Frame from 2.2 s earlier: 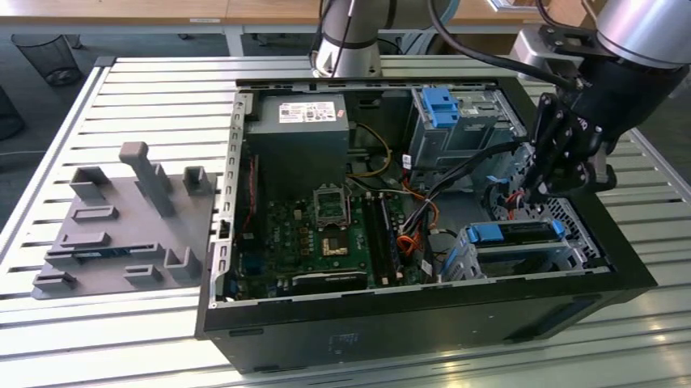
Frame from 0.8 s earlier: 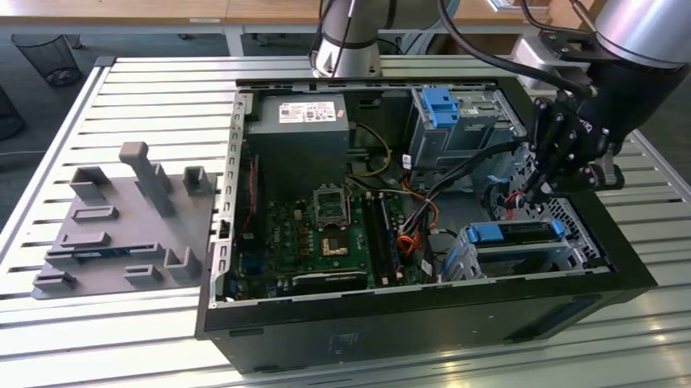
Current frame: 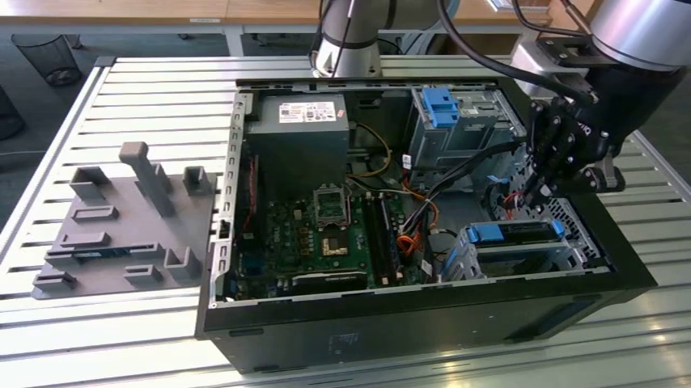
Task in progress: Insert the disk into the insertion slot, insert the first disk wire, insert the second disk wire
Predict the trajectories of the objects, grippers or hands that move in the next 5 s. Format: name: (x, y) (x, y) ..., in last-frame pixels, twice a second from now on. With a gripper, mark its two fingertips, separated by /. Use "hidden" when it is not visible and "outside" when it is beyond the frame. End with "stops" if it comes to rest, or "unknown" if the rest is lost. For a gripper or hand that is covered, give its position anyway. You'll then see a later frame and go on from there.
gripper: (532, 196)/(535, 201) (534, 200)/(536, 205) (535, 204)/(537, 209) (533, 205)/(536, 210) (534, 209)/(537, 214) (535, 211)/(538, 216) (536, 213)/(539, 218) stops

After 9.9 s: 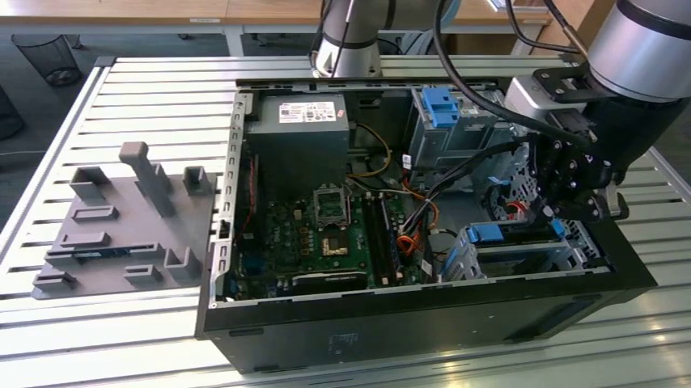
gripper: (538, 218)/(538, 219) (539, 218)/(539, 218) (539, 217)/(539, 218) (539, 217)/(539, 218) (536, 218)/(536, 218) (531, 218)/(532, 219) (529, 218)/(529, 218) (535, 209)/(535, 210) (532, 205)/(532, 206) (524, 204)/(524, 204) (519, 198)/(519, 199)

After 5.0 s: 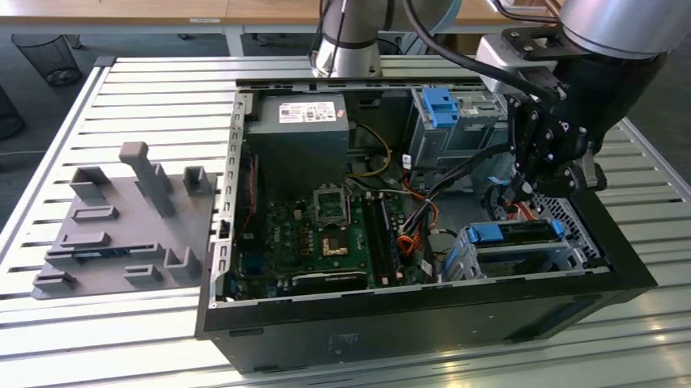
gripper: (519, 198)/(519, 199) (513, 192)/(513, 193) (505, 185)/(506, 186) (504, 185)/(504, 185) (500, 181)/(503, 186) (497, 179)/(503, 188) (498, 181)/(503, 191) (498, 183)/(503, 193) (498, 185)/(503, 195) (500, 190)/(502, 194) (501, 191)/(503, 194)

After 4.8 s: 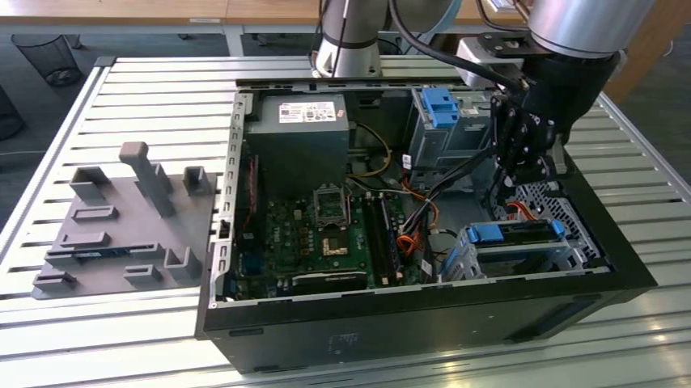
black disk wire with blue connector: (492, 195) (492, 197) (493, 198) (494, 200) (494, 202) (494, 203) (496, 205) (497, 207) stops
gripper: (501, 190)/(503, 194) (501, 191)/(503, 194) (502, 193)/(504, 196) (504, 197)/(506, 201) (505, 198)/(506, 202) (502, 194)/(504, 197) (505, 200)/(507, 204) (508, 206)/(510, 209) (509, 209)/(511, 212) (511, 210)/(512, 213) (513, 214)/(514, 218)

